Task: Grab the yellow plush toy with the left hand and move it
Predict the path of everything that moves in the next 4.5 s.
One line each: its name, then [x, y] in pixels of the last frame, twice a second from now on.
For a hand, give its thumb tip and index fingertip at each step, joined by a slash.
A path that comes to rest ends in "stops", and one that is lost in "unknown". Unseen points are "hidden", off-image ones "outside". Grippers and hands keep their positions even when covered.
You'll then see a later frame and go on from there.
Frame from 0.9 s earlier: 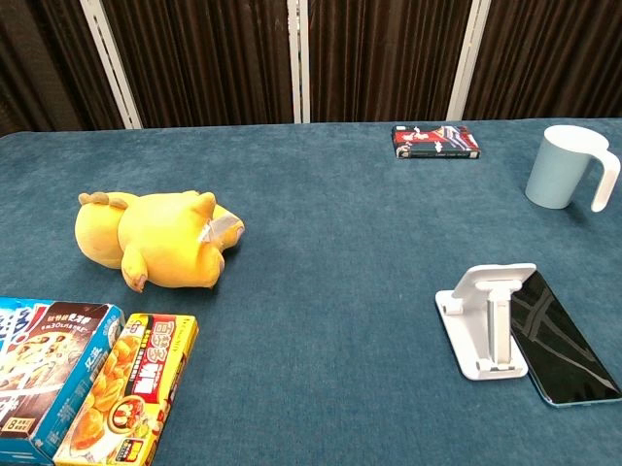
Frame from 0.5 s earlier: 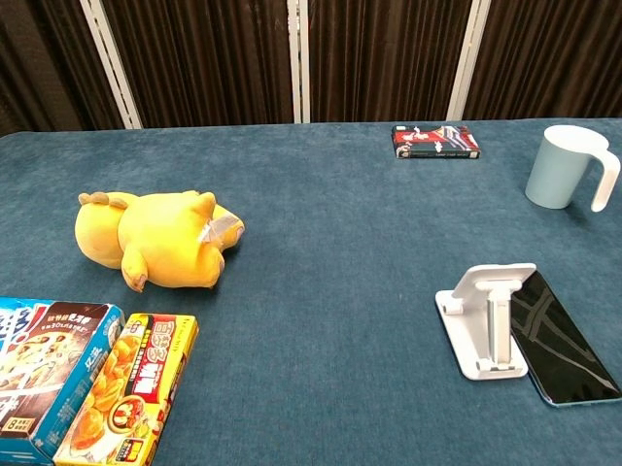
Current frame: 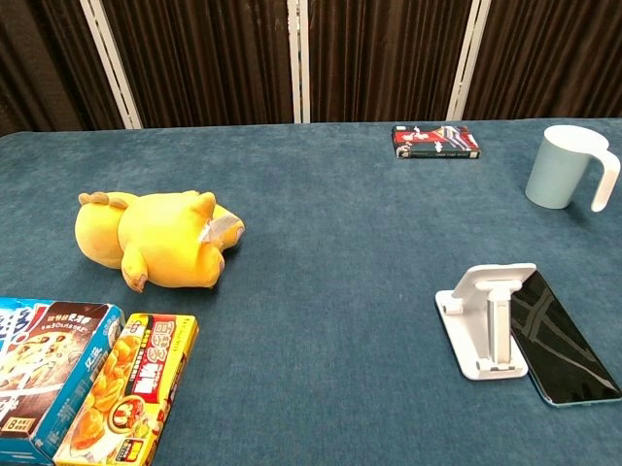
yellow plush toy: [158, 238] [158, 238] [158, 238] [158, 238] [160, 238] [173, 239] [163, 237] [142, 228] [154, 224] [152, 226]
left robot hand: outside outside [32, 183]/[108, 155] [86, 198]/[150, 174] [125, 217]/[181, 190] [165, 230]/[222, 203] [155, 228]/[208, 196] [118, 220]/[166, 188] [76, 171]/[133, 141] outside

